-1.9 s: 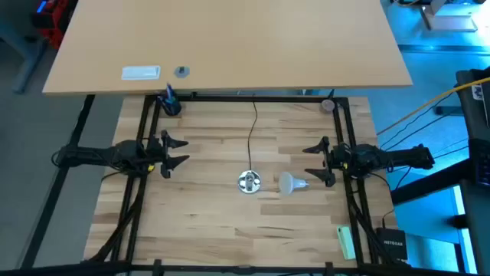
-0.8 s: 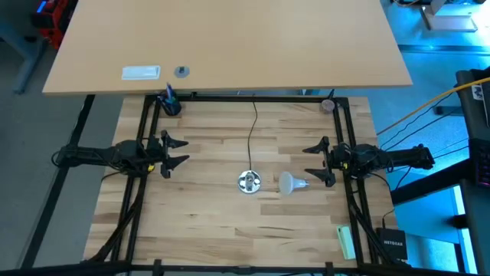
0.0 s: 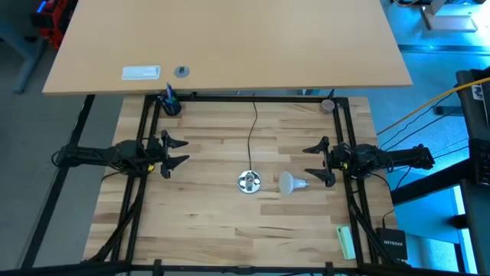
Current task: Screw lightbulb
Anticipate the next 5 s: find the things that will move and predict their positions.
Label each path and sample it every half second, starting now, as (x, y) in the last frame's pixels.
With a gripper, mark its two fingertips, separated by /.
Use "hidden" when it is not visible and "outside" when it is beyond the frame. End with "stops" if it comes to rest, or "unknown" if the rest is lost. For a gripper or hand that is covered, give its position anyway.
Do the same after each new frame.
robot's left gripper: (189, 144)/(190, 156) (189, 144)/(190, 156) (189, 144)/(190, 156) (179, 131)/(176, 140) (174, 125)/(170, 133) (200, 125)/(199, 136) (242, 130)/(245, 145) (278, 149)/(282, 164) (292, 162)/(296, 175) (291, 168)/(296, 180) (282, 170)/(285, 183)

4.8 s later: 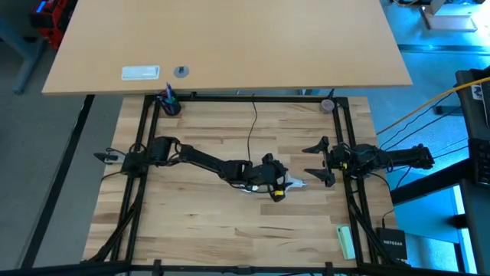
white lightbulb: (289, 182) (276, 181) (266, 181) (266, 182) (267, 180) (272, 176) (279, 167) (286, 164) (293, 164) (300, 171) (303, 184)
robot's left gripper: (287, 170)/(291, 182) (270, 168)/(271, 181) (280, 170)/(282, 184) (260, 170)/(265, 183) (263, 173)/(271, 183) (260, 171)/(267, 182) (257, 146)/(260, 158) (281, 166)/(288, 177) (284, 164)/(292, 172) (282, 167)/(289, 176) (291, 172)/(292, 184)

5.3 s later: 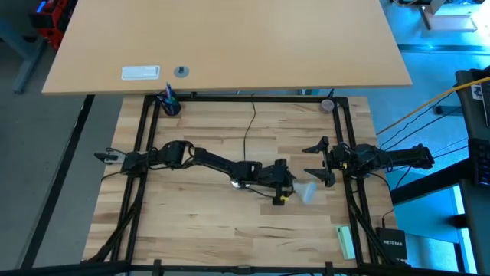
white lightbulb: (304, 191) (309, 194) (311, 195) (312, 197) (285, 205) (272, 186) (270, 167) (269, 148) (270, 145) (269, 146) (257, 151)
robot's left gripper: (295, 177)/(295, 190) (300, 183)/(298, 195) (298, 186)/(297, 193) (297, 192)/(297, 197) (271, 195)/(270, 200) (256, 182)/(255, 187) (253, 151)/(253, 157) (259, 154)/(259, 159) (259, 155)/(259, 160) (259, 158)/(259, 163) (260, 161)/(261, 166)
robot's right gripper: (304, 170)/(302, 152) (304, 170)/(302, 152) (304, 170)/(302, 152) (304, 170)/(302, 152) (304, 170)/(302, 152) (304, 169)/(302, 151) (324, 151)/(316, 137) (304, 154)/(297, 140) (259, 169)/(256, 151) (260, 158)/(258, 138) (243, 163)/(244, 143)

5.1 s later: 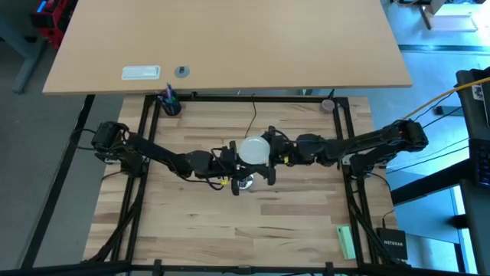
white lightbulb: (254, 152) (254, 152) (255, 152) (258, 155) (267, 154) (266, 159) (263, 162) (262, 163) (255, 169) (249, 176) (245, 180)
round chrome lamp socket with cord: (242, 178) (242, 178) (242, 178) (242, 178) (242, 178) (242, 178) (242, 178) (246, 179) (246, 185) (247, 192) (247, 196)
robot's left gripper: (260, 162)/(261, 166) (258, 161)/(258, 166) (258, 161)/(258, 166) (256, 159)/(257, 169) (235, 164)/(237, 175) (229, 169)/(229, 180) (237, 172)/(238, 182) (249, 174)/(249, 184) (251, 177)/(252, 184) (252, 190)/(251, 198) (253, 191)/(251, 200)
robot's right gripper: (243, 164)/(244, 143) (254, 170)/(253, 149) (247, 167)/(246, 151) (250, 162)/(250, 152) (259, 162)/(259, 153) (259, 166)/(259, 157) (255, 169)/(255, 161) (254, 169)/(254, 161) (254, 173)/(253, 164) (244, 186)/(242, 176) (240, 191)/(236, 182)

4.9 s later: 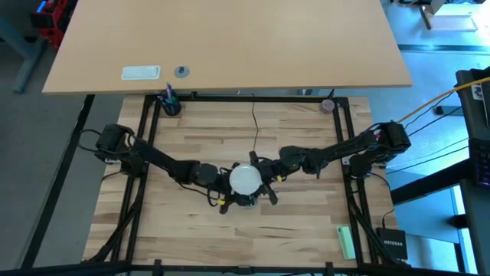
white lightbulb: (245, 180) (245, 176) (247, 168) (251, 160) (249, 163) (248, 163) (249, 163) (252, 163) (250, 182) (249, 182) (248, 177)
round chrome lamp socket with cord: (247, 196) (247, 192) (247, 179) (247, 173) (246, 175) (245, 174) (246, 173) (247, 174) (250, 195) (250, 194) (250, 189)
robot's left gripper: (253, 191)/(251, 200) (253, 184)/(252, 193) (251, 175)/(253, 183) (251, 169)/(254, 177) (247, 167)/(250, 175) (247, 165)/(250, 173) (247, 165)/(251, 173) (250, 169)/(252, 177) (257, 188)/(256, 198) (257, 188)/(256, 197) (256, 181)/(257, 191)
robot's right gripper: (240, 191)/(236, 182) (238, 186)/(236, 178) (240, 173)/(242, 164) (242, 165)/(246, 158) (240, 172)/(242, 164) (239, 174)/(242, 164) (240, 176)/(243, 162) (253, 174)/(256, 157) (255, 196)/(250, 178) (251, 196)/(246, 180) (247, 183)/(246, 174)

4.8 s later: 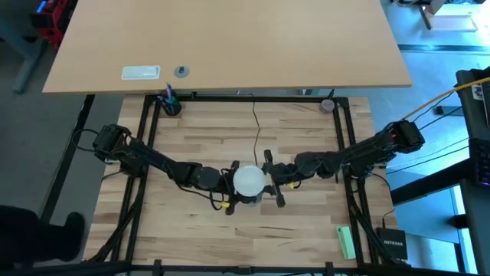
white lightbulb: (249, 182) (246, 170) (245, 163) (246, 174) (247, 189) (248, 186) (251, 166) (249, 167) (251, 183) (250, 192) (253, 174)
round chrome lamp socket with cord: (250, 194) (248, 182) (247, 175) (249, 185) (251, 199) (251, 196) (250, 179) (247, 179) (251, 192) (251, 203) (252, 186)
robot's left gripper: (257, 185)/(256, 195) (254, 173)/(256, 182) (250, 165)/(254, 173) (253, 173)/(256, 182) (257, 196)/(255, 206) (258, 189)/(257, 199) (253, 169)/(256, 179) (250, 167)/(254, 176) (258, 187)/(258, 196) (258, 197)/(256, 207) (255, 175)/(257, 185)
robot's right gripper: (249, 190)/(247, 181) (247, 171)/(249, 162) (244, 163)/(248, 156) (246, 177)/(249, 162) (252, 202)/(248, 186) (247, 195)/(245, 186) (246, 169)/(250, 162) (243, 172)/(248, 162) (260, 196)/(257, 175) (251, 205)/(246, 192) (250, 180)/(251, 172)

